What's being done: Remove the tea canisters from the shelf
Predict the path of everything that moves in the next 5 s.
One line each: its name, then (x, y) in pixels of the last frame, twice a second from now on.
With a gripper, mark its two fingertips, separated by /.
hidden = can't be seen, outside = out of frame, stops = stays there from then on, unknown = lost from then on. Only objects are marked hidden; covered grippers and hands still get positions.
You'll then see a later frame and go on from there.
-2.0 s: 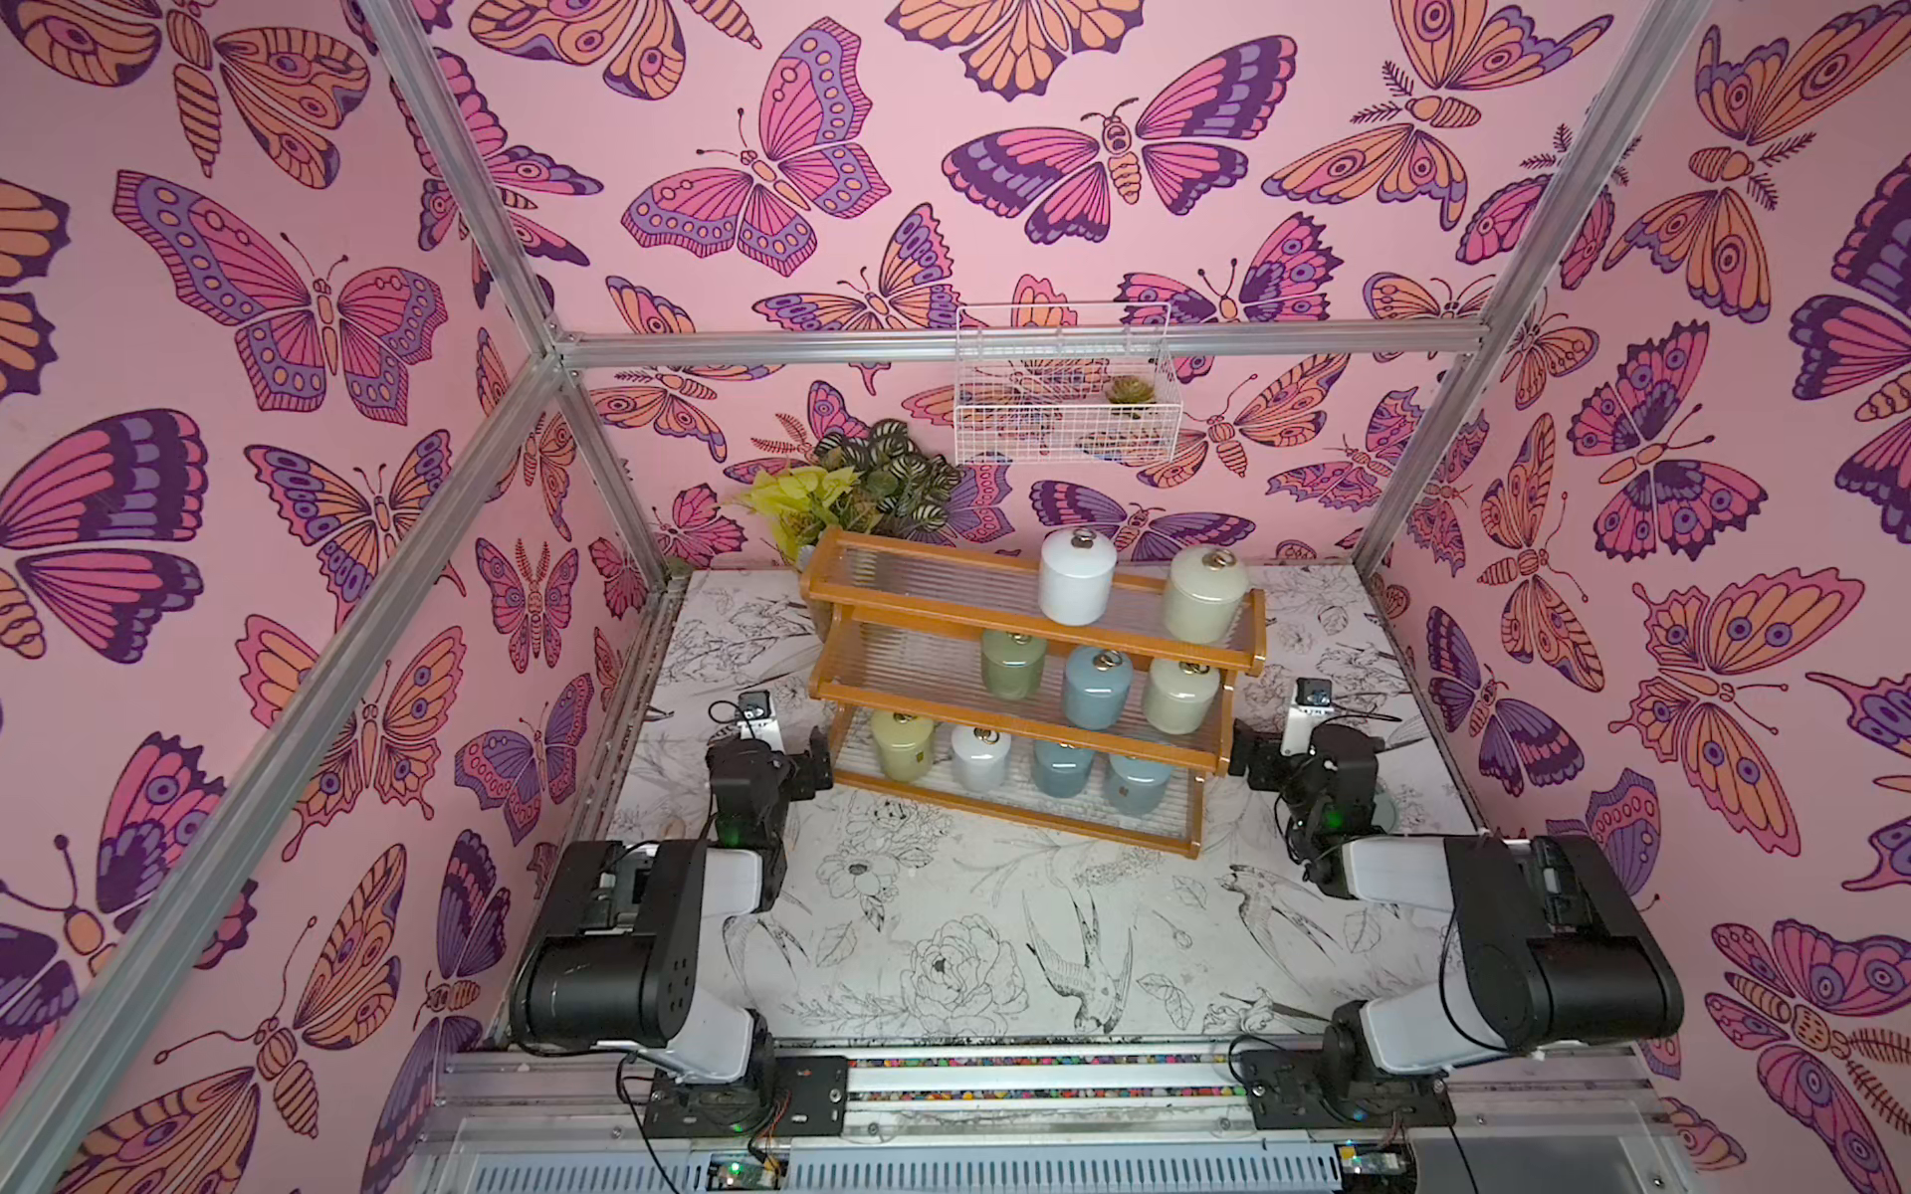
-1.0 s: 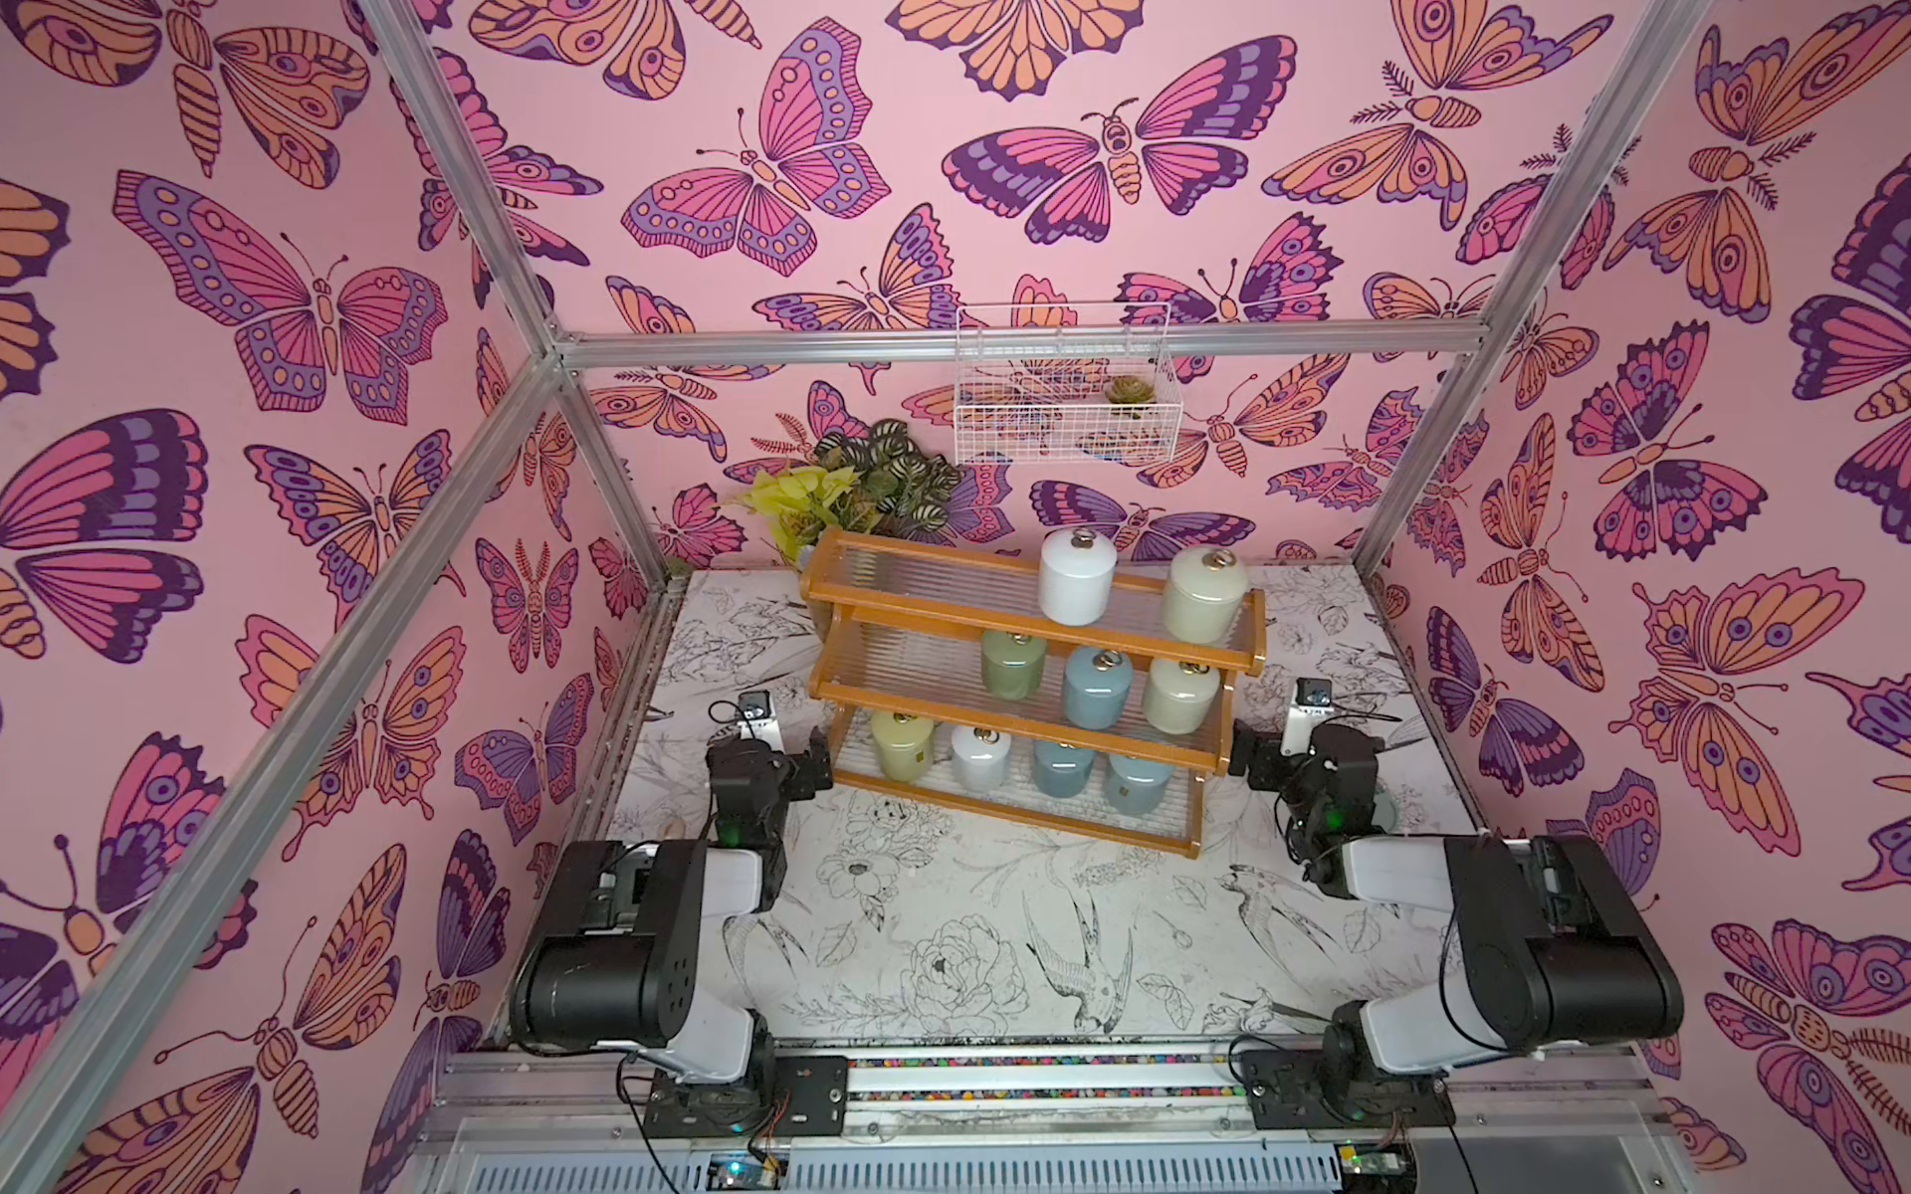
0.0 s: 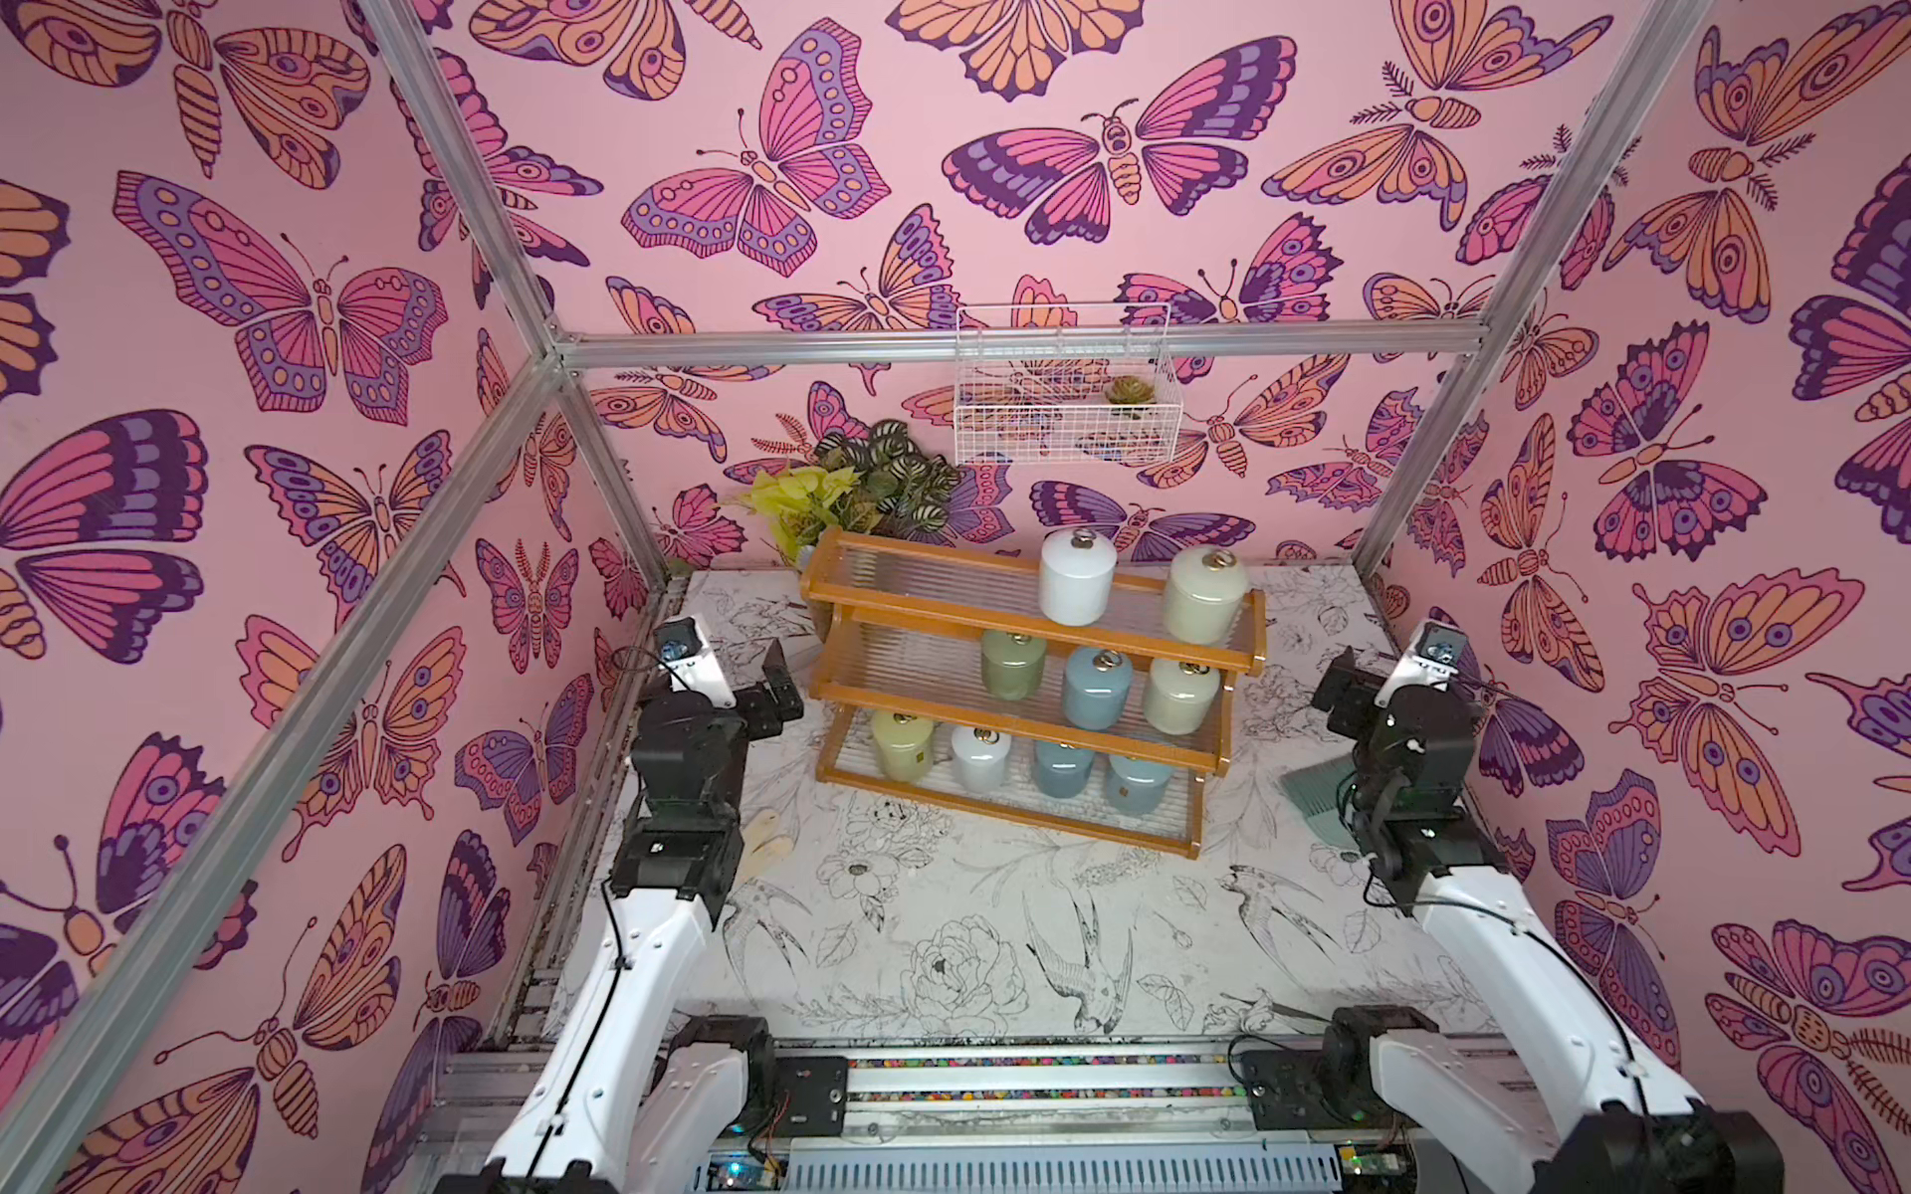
robot's left gripper: (691, 662)/(777, 644) (755, 663)/(833, 658) (786, 665)/(858, 667) (815, 664)/(881, 671) (816, 663)/(884, 673) (819, 661)/(886, 670) (818, 661)/(885, 669) stops
robot's right gripper: (1347, 652)/(1438, 681) (1388, 637)/(1487, 672) (1316, 603)/(1404, 610) (1219, 586)/(1292, 568) (1201, 571)/(1281, 537) (1175, 578)/(1249, 544) (1164, 580)/(1236, 547) (1163, 587)/(1227, 558) (1164, 585)/(1221, 559) stops

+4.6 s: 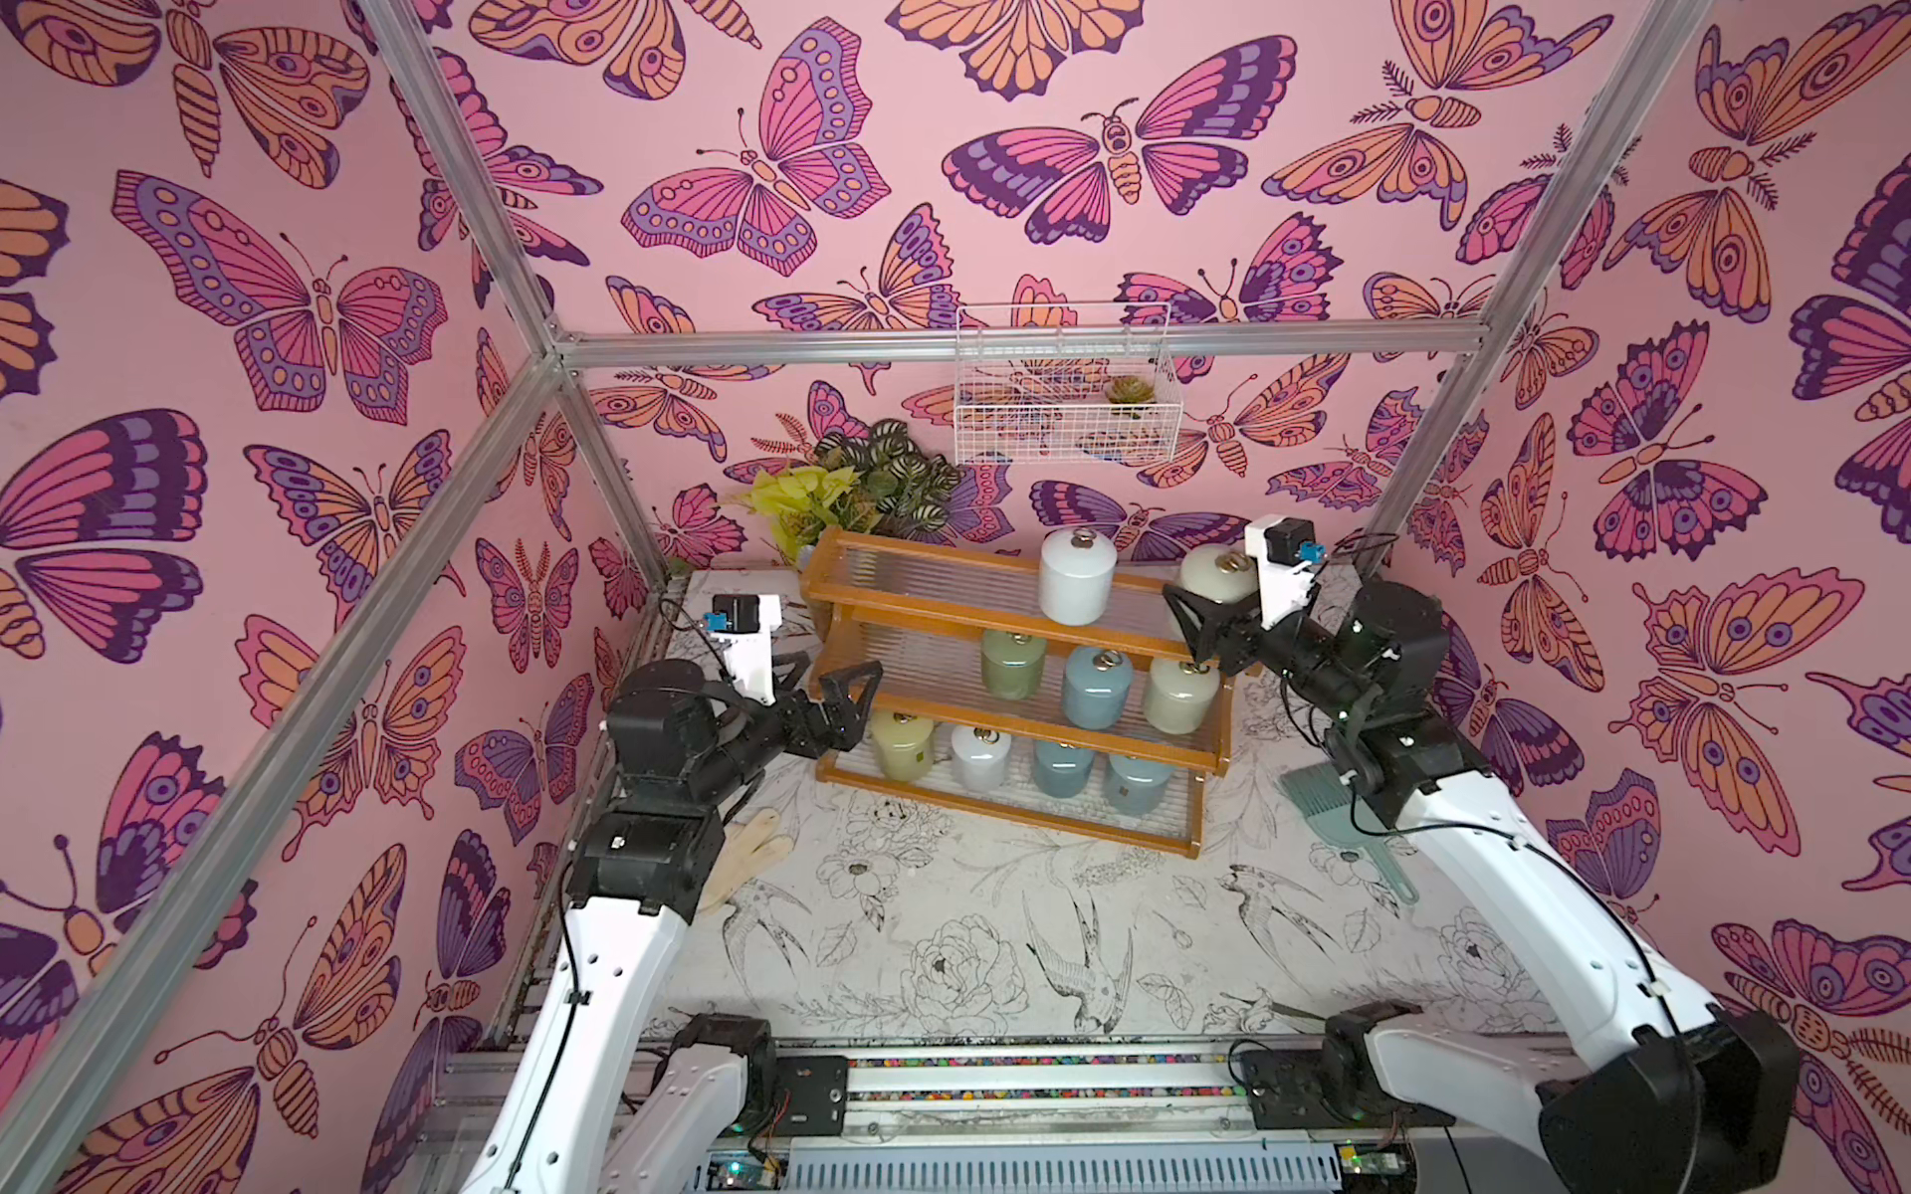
cream tea canister: (1215, 591) (1189, 612) (1061, 704) (937, 778) (881, 809) (863, 816) (850, 817) stops
robot's left gripper: (809, 658)/(880, 667) (798, 667)/(872, 674) (777, 672)/(855, 673) (755, 676)/(837, 672) (751, 686)/(834, 681) (754, 688)/(837, 684) (752, 694)/(836, 690) (753, 693)/(837, 690) (748, 677)/(833, 675) (755, 664)/(839, 667) (791, 649)/(866, 664)
robot's right gripper: (1166, 587)/(1221, 556) (1141, 613)/(1191, 570) (1016, 725)/(1047, 660) (898, 808)/(920, 742) (850, 834)/(871, 778) (829, 847)/(847, 793) (809, 836)/(830, 784) (798, 836)/(825, 771) (814, 761)/(848, 687) (935, 640)/(1002, 547) (1058, 556)/(1138, 497)

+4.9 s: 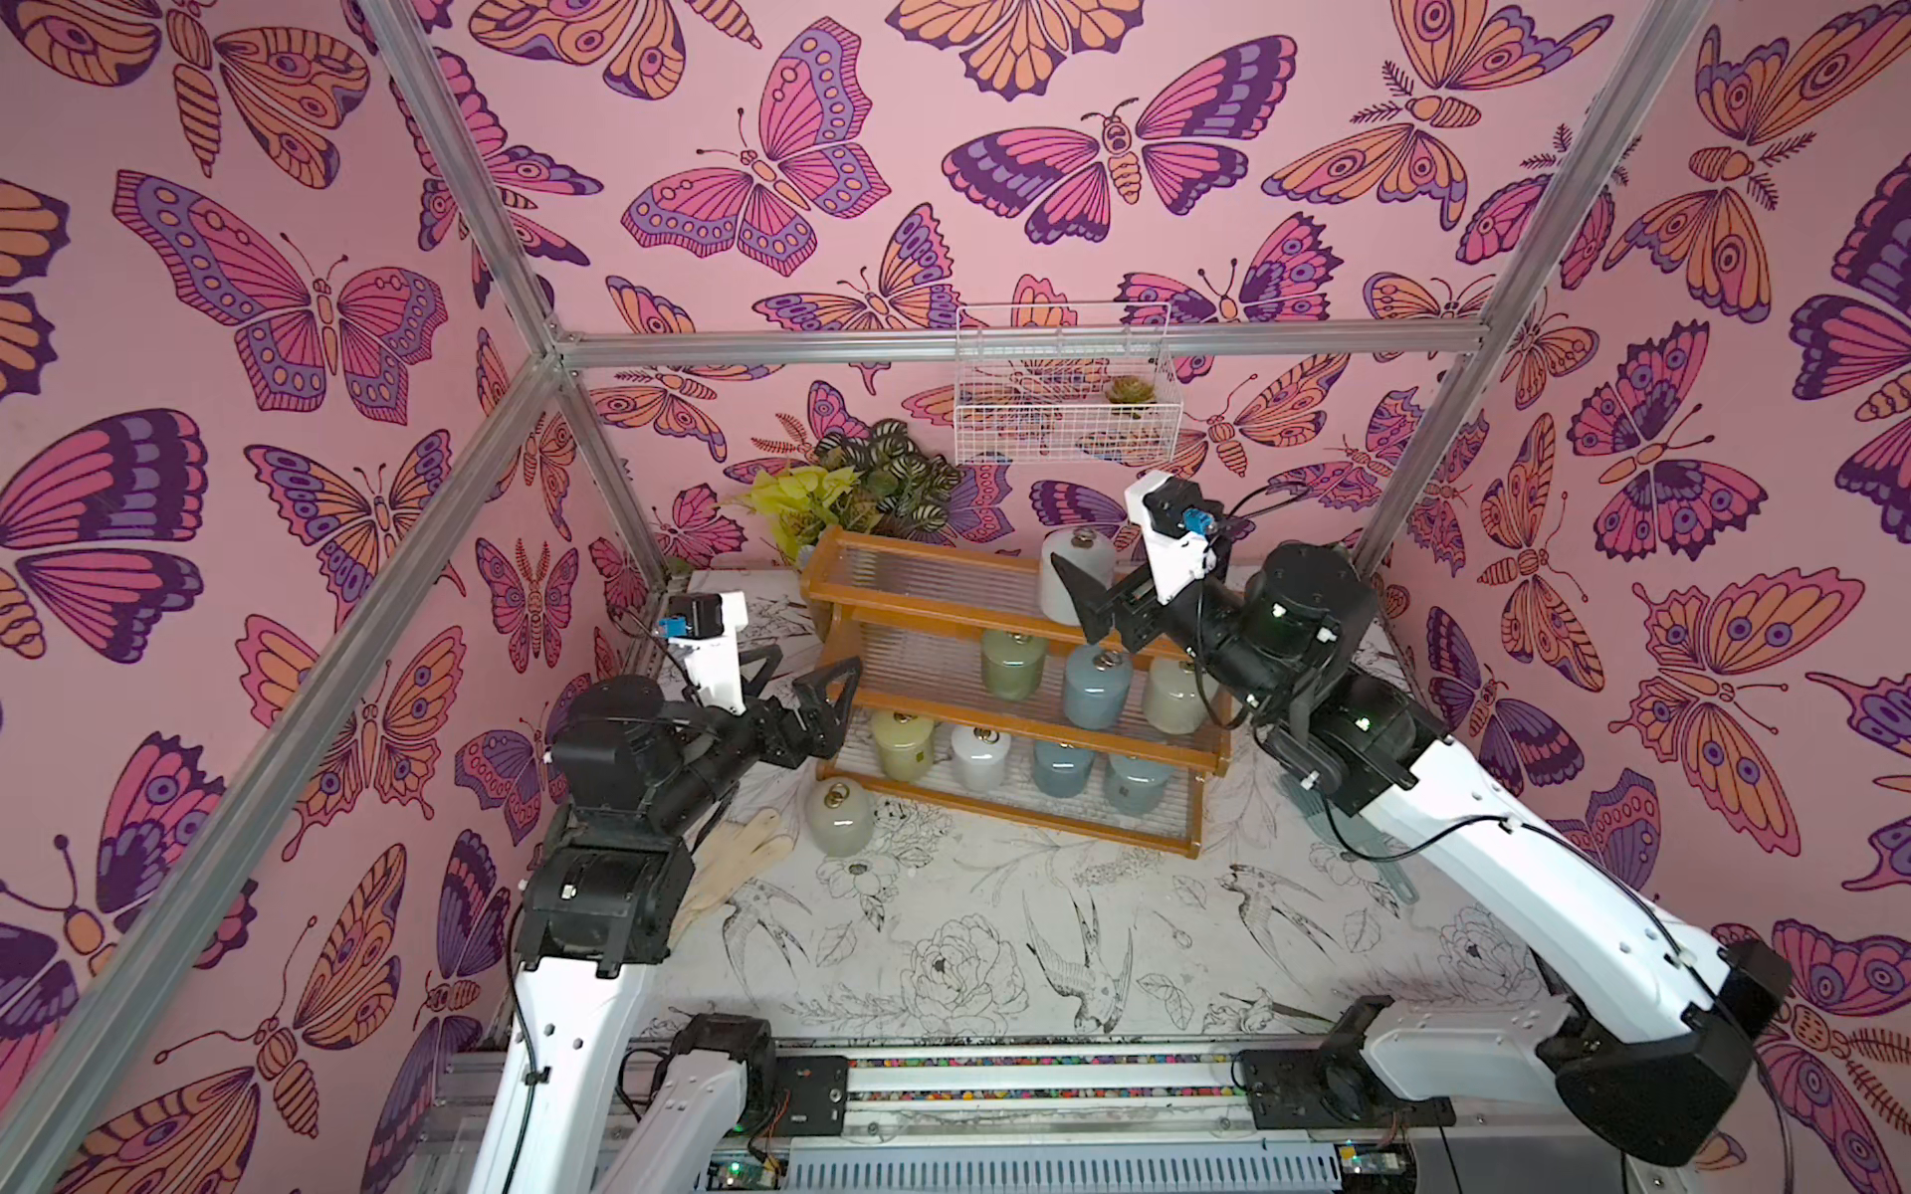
white tea canister: (1075, 576) (1075, 576) (1075, 576) (1075, 576) (1075, 576) (1075, 576) (1071, 577) (1053, 594) (989, 690) (943, 793) (925, 818)
robot's left gripper: (782, 651)/(859, 662) (835, 648)/(896, 678) (848, 648)/(904, 676) (847, 650)/(903, 676) (847, 650)/(903, 676) (845, 649)/(903, 671) (835, 650)/(896, 669) (821, 652)/(887, 668) (798, 660)/(871, 670) (770, 673)/(849, 677) (764, 687)/(844, 686)
robot's right gripper: (1051, 558)/(1133, 497) (1032, 570)/(1103, 514) (1033, 564)/(1100, 514) (1023, 570)/(1088, 525) (1029, 569)/(1082, 532) (1030, 567)/(1078, 533) (1023, 576)/(1067, 538) (1007, 593)/(1042, 545) (938, 724)/(956, 653) (901, 831)/(916, 769) (889, 845)/(909, 790)

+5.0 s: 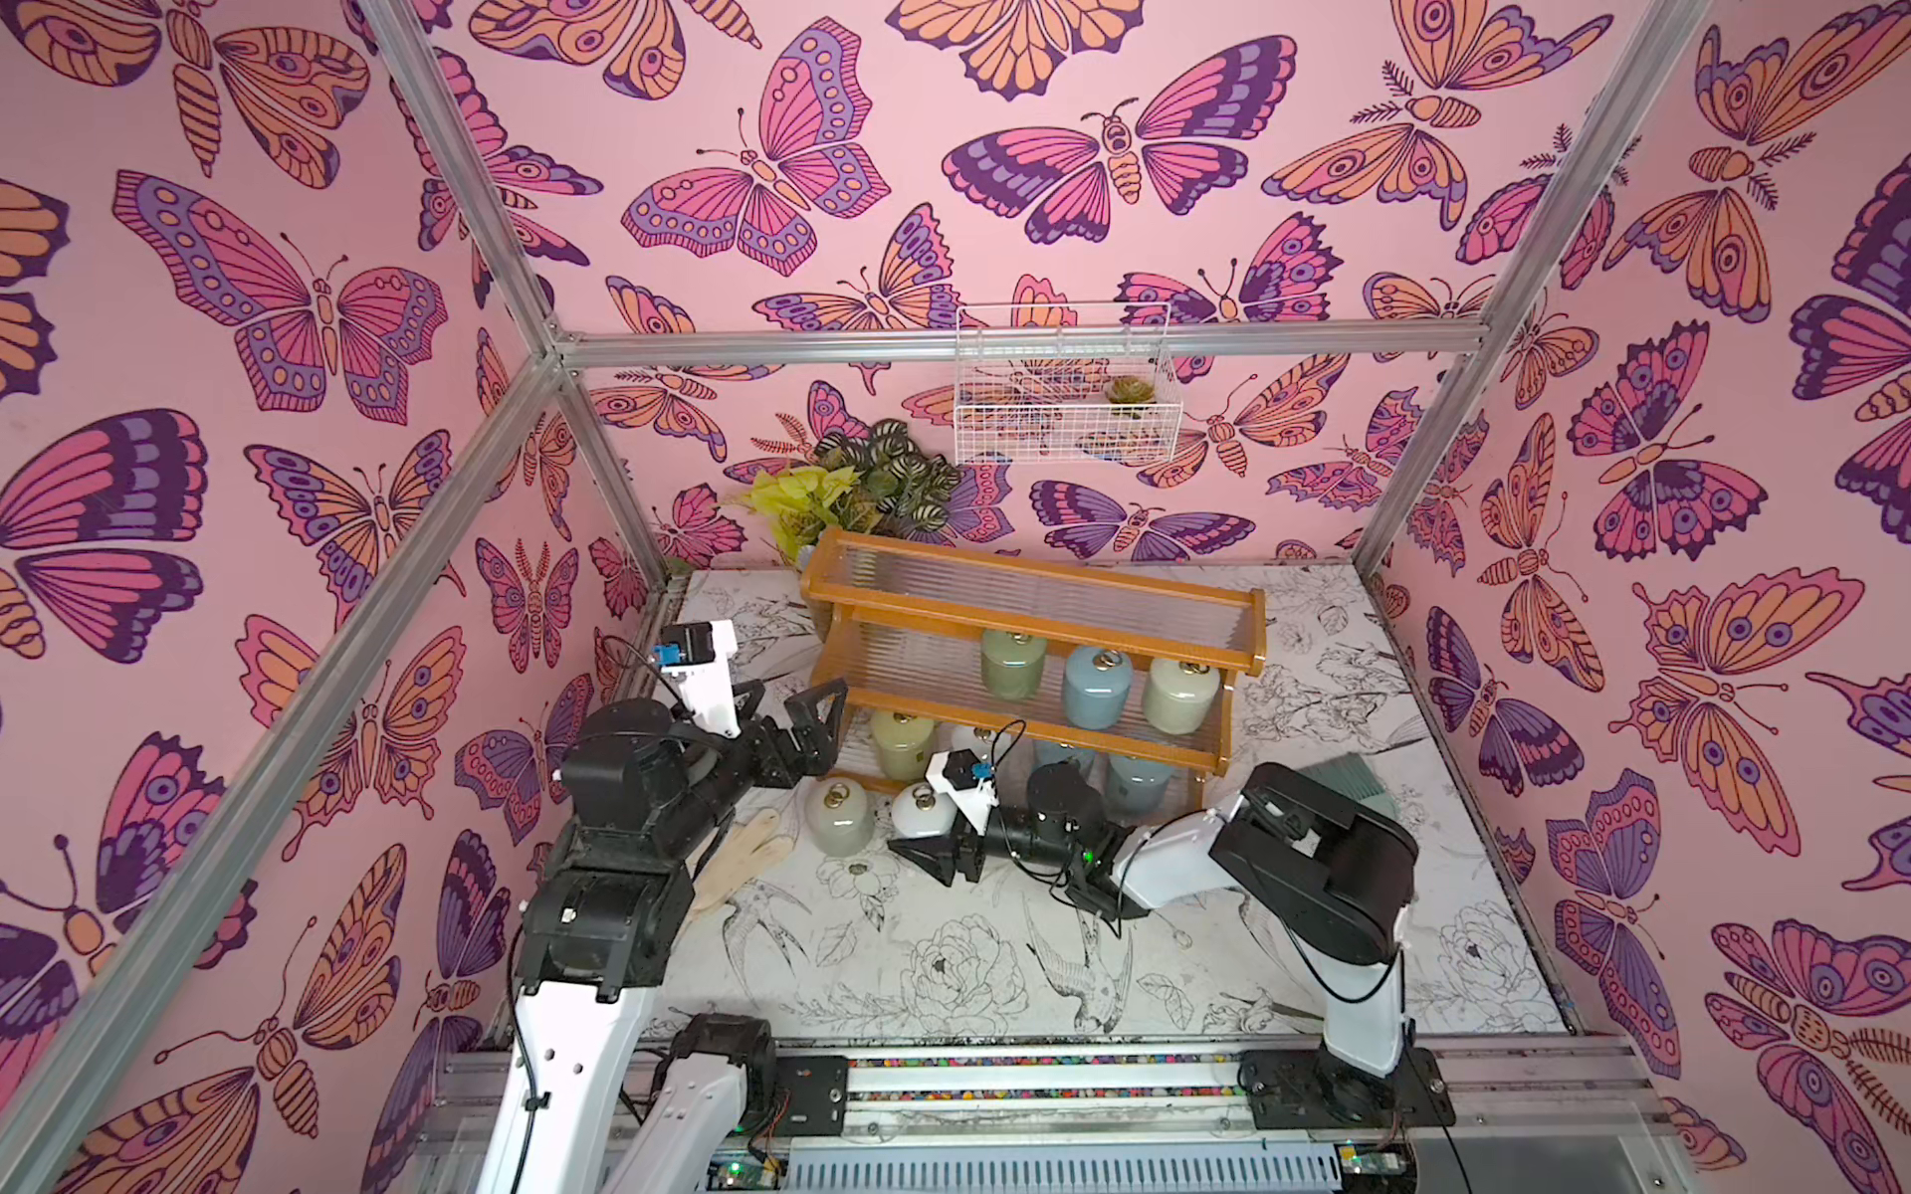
white tea canister: (926, 818) (916, 822) (900, 824) (875, 821) (869, 818) (872, 818) (872, 818) (872, 818) hidden hidden hidden
robot's left gripper: (764, 685)/(843, 684) (765, 693)/(844, 691) (765, 694)/(845, 692) (769, 697)/(847, 694) (765, 696)/(843, 690) (739, 676)/(824, 669) (803, 640)/(880, 641) (882, 718)/(954, 748) (939, 688)/(1011, 732) (964, 656)/(1035, 700) (980, 637)/(1051, 680)
robot's right gripper: (890, 845)/(910, 790) (877, 842)/(900, 791) (865, 839)/(891, 789) (832, 844)/(864, 782) (834, 842)/(868, 779) (859, 766)/(899, 683) (1033, 567)/(1110, 496) (1095, 532)/(1176, 494) (1090, 547)/(1167, 515) (1086, 546)/(1162, 519) (1077, 561)/(1150, 536)

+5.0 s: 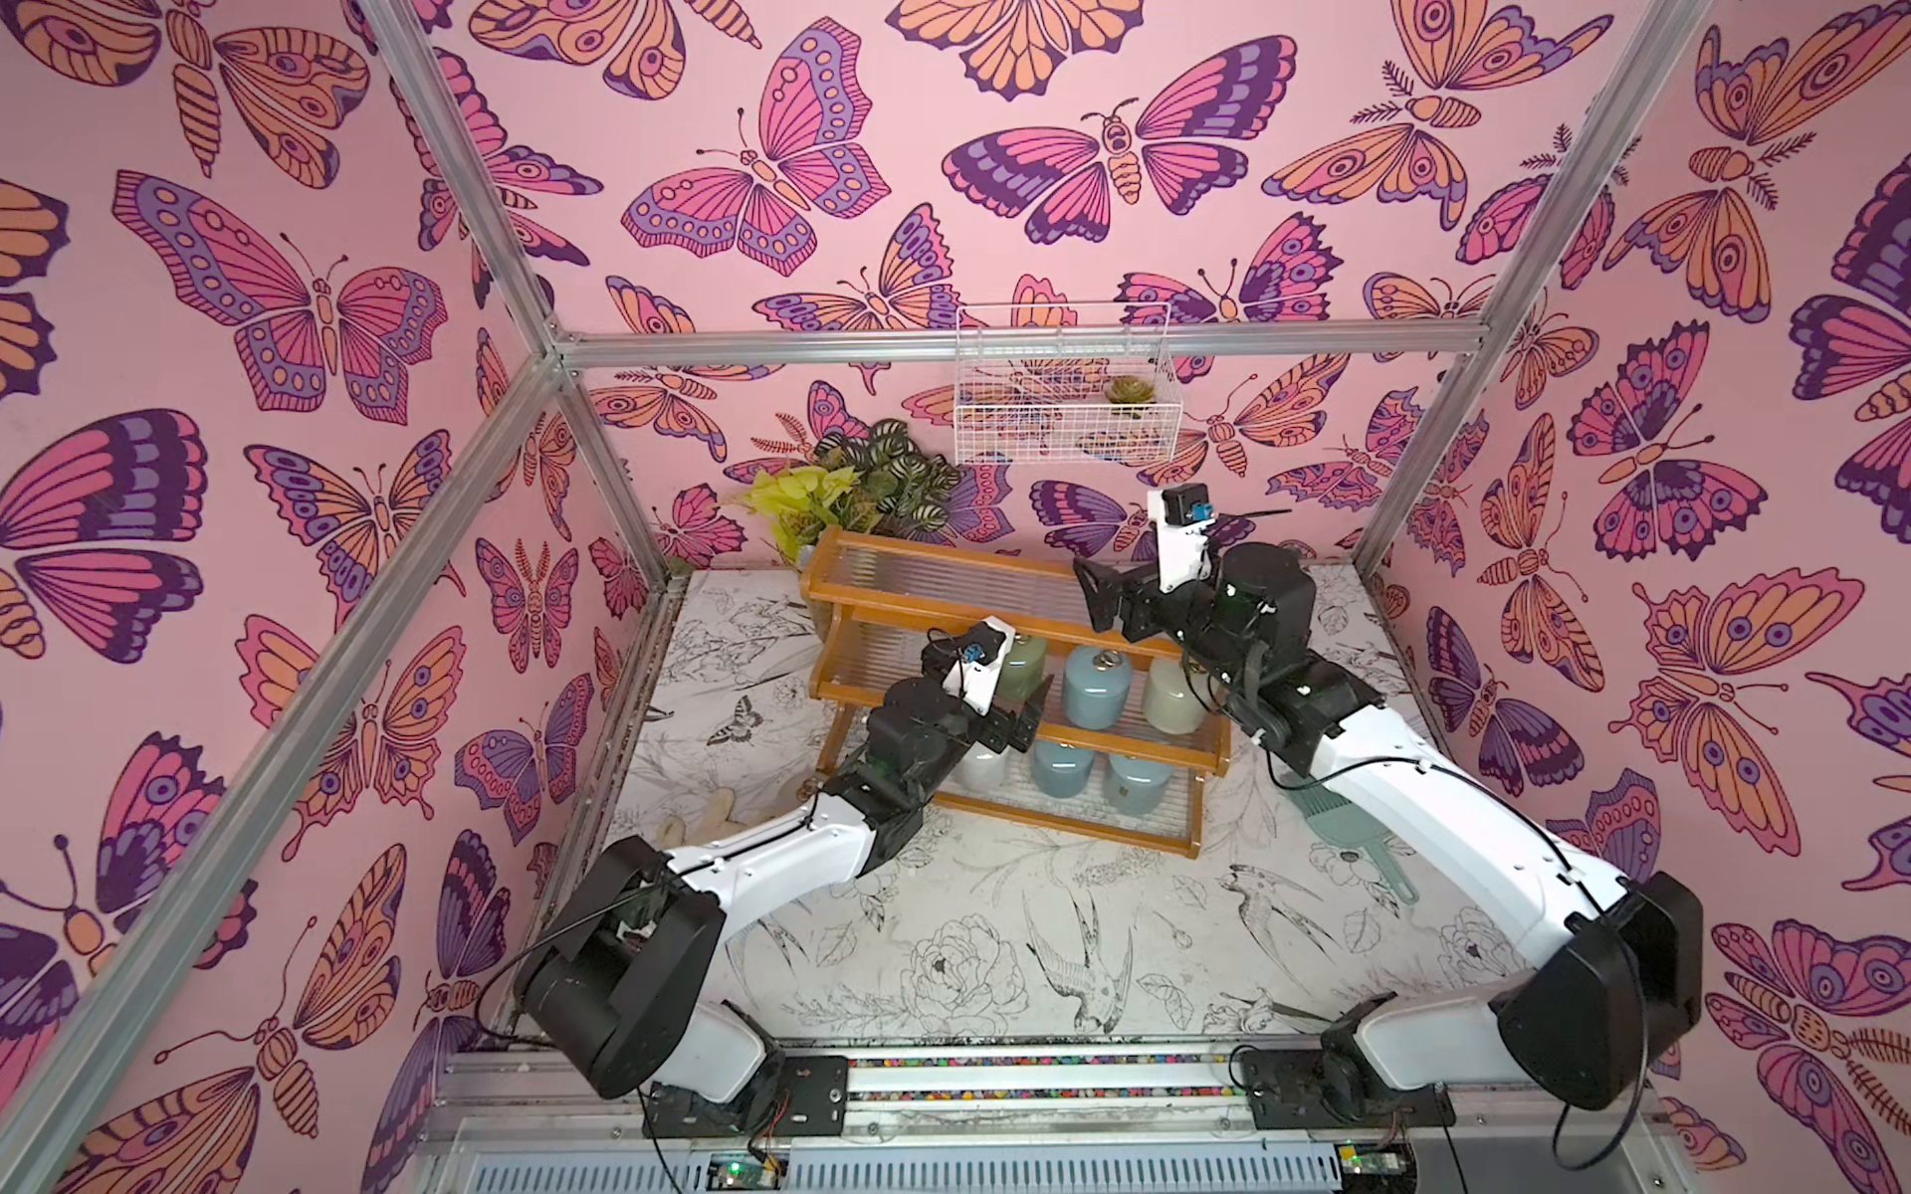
green tea canister: (1012, 660) (1012, 660) (1012, 660) (1010, 660) (1008, 661) (1002, 664) (1002, 678) (1005, 735) (994, 814) (1024, 845) (1027, 845)
robot's left gripper: (982, 636)/(1053, 678) (986, 628)/(1056, 667) (975, 623)/(1046, 657) (975, 617)/(1045, 649) (983, 615)/(1041, 641) (980, 618)/(1037, 644) (978, 630)/(1037, 662) (981, 690)/(1040, 730) (974, 777)/(1031, 816) (1065, 815)/(1117, 865) (1106, 812)/(1162, 871)
robot's right gripper: (1077, 561)/(1150, 535) (1074, 562)/(1147, 537) (1068, 562)/(1141, 536) (1062, 569)/(1133, 543) (1060, 569)/(1131, 544) (1060, 568)/(1131, 542) (1058, 564)/(1129, 538) (1057, 554)/(1129, 525) (1065, 531)/(1143, 493) (1074, 534)/(1155, 494) (1077, 528)/(1159, 487)

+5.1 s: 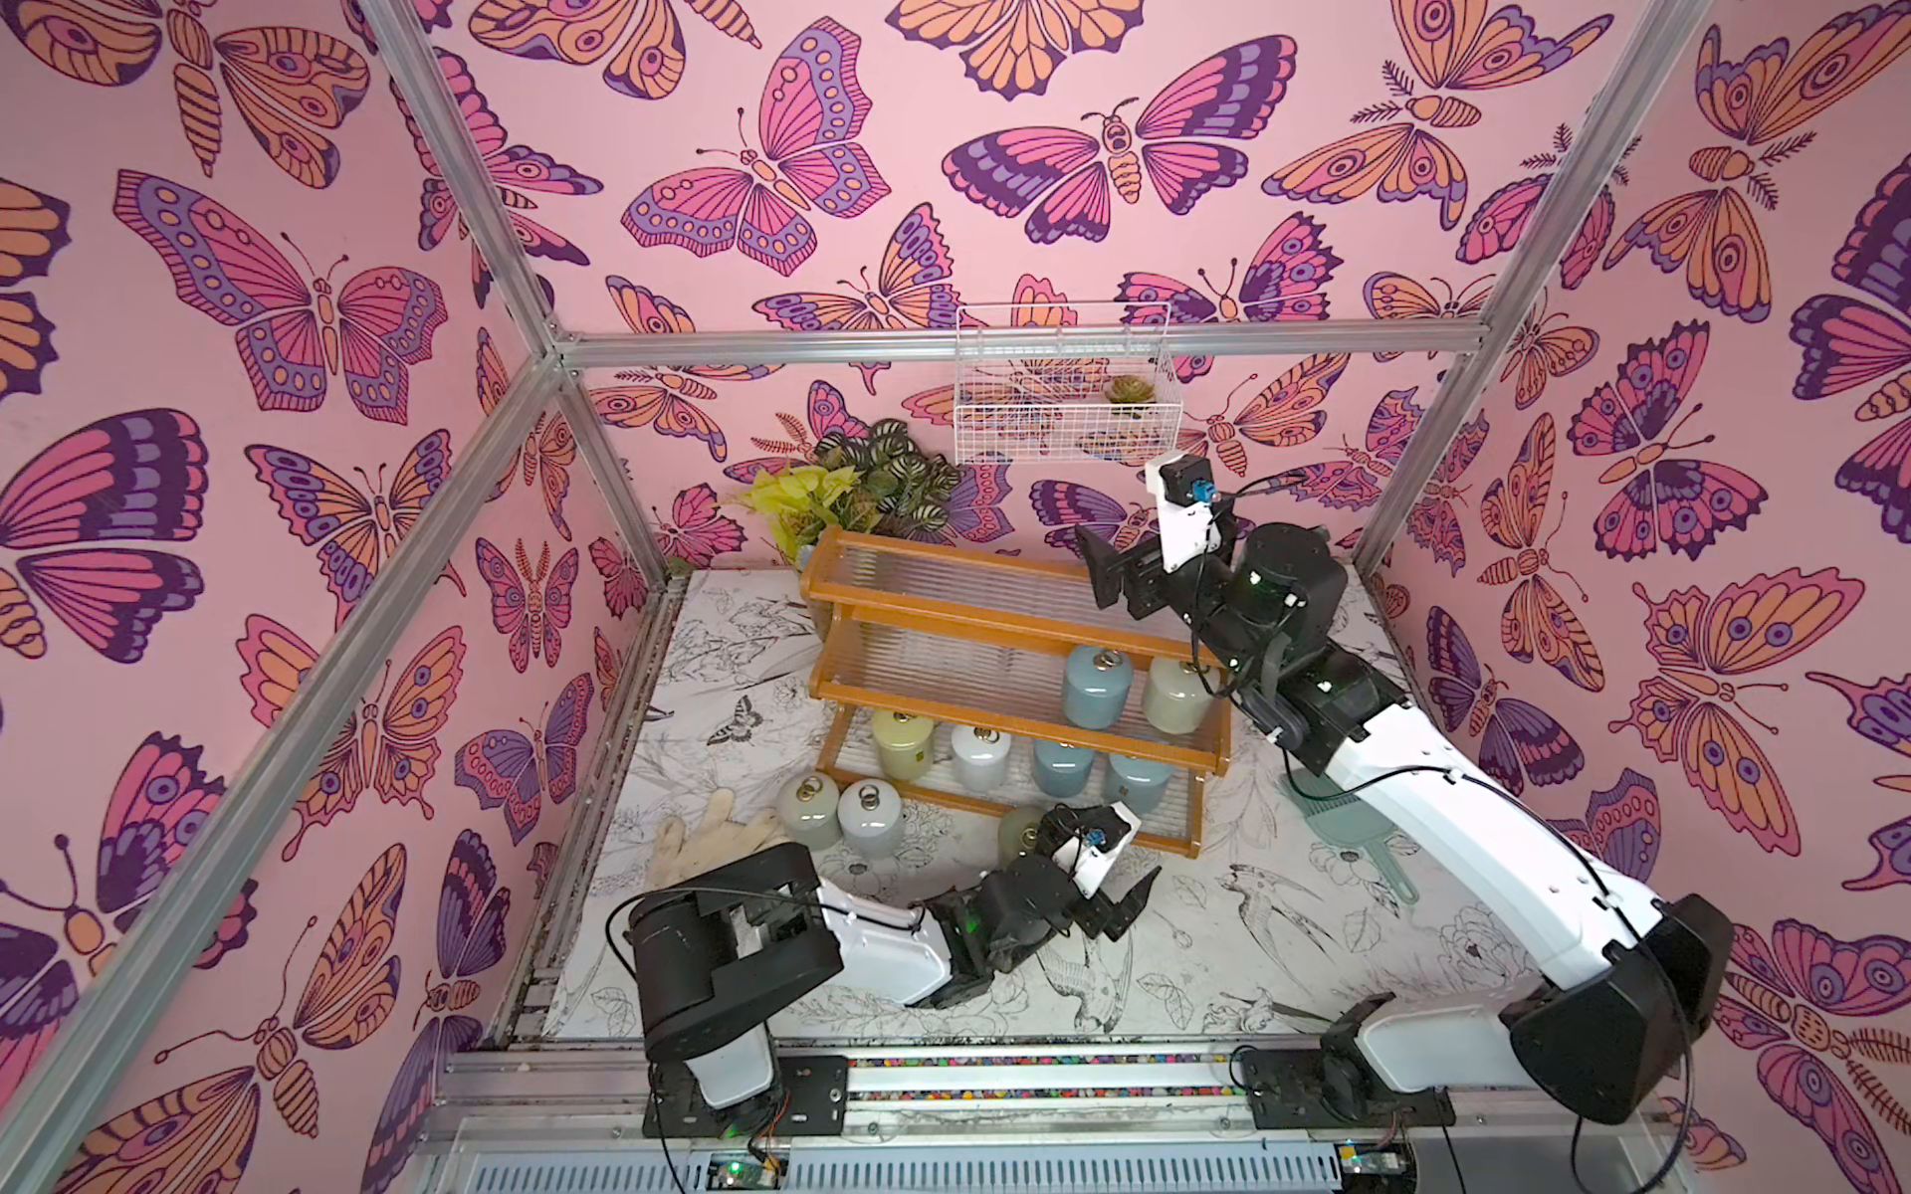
blue tea canister: (1096, 687) (1096, 687) (1096, 687) (1096, 687) (1096, 687) (1089, 690) (1073, 697) (1043, 713) (1000, 779) (971, 819) (961, 837)
robot's left gripper: (1104, 812)/(1160, 871) (1068, 736)/(1140, 798) (1053, 662)/(1123, 715) (1075, 648)/(1143, 699) (1073, 644)/(1141, 691) (1080, 644)/(1136, 681) (1064, 648)/(1119, 685) (1024, 665)/(1081, 704) (980, 741)/(1039, 780) (942, 793)/(1000, 823) (940, 814)/(997, 838)
robot's right gripper: (1077, 528)/(1159, 487) (1104, 527)/(1191, 489) (1144, 571)/(1235, 539) (1151, 576)/(1243, 544) (1142, 580)/(1232, 547) (1130, 585)/(1218, 552) (1111, 573)/(1197, 538) (1079, 545)/(1160, 510) (1080, 518)/(1165, 483) (1068, 523)/(1150, 487) (1067, 524)/(1149, 488)

